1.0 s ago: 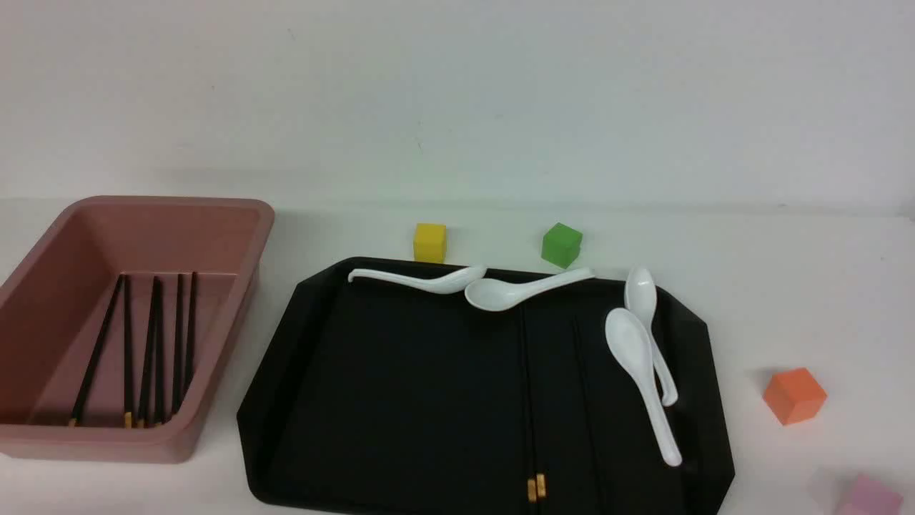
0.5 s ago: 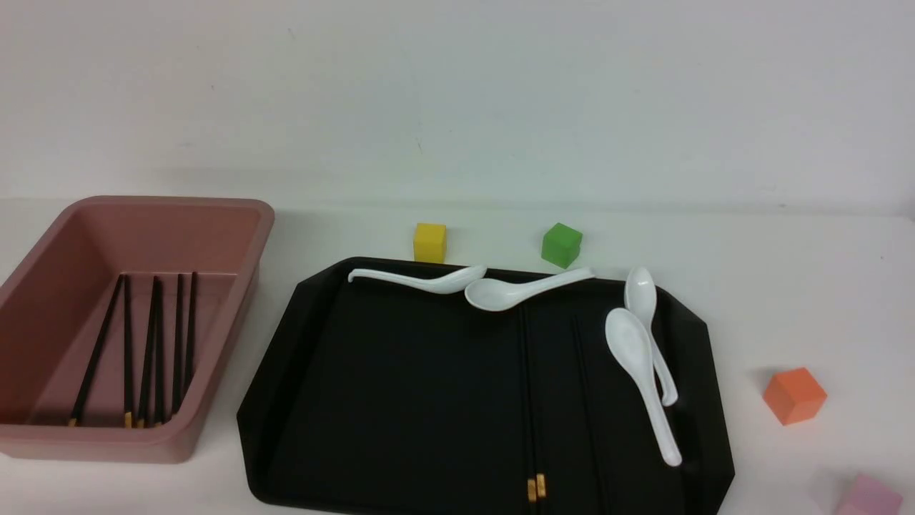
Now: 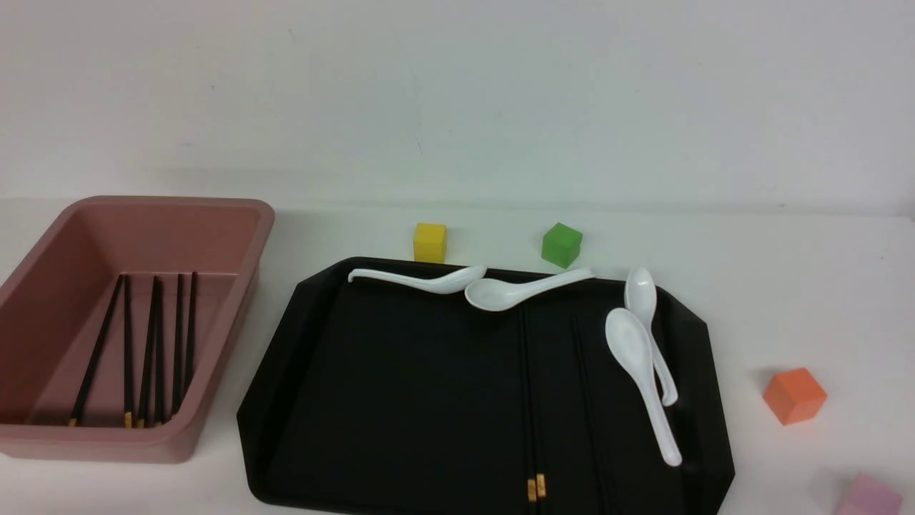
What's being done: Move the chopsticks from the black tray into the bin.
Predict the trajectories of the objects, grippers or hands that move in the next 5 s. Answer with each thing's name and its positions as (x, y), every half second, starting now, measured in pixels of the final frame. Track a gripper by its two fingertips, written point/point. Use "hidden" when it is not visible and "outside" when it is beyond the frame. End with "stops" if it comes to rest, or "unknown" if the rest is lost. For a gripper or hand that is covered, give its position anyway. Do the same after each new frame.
pair of black chopsticks with gold ends: (530, 405) (530, 405) (530, 405) (530, 405) (530, 405) (530, 405) (518, 405) (533, 403) (423, 283) (309, 309) (196, 334)
robot's right gripper: outside outside outside (829, 437)/(832, 437) (574, 503)/(588, 500) (505, 468)/(552, 458) (507, 471)/(536, 467) (543, 474)/(561, 470) (428, 352)/(449, 350) (96, 269)/(118, 268) (126, 324)/(155, 319)

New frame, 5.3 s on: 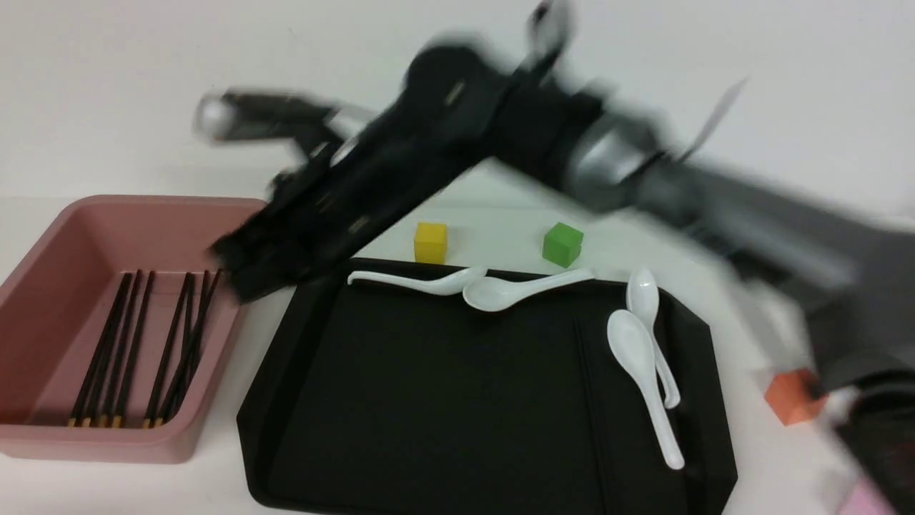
robot's right gripper: (231, 287)/(241, 284) outside outside outside outside outside outside outside outside stops

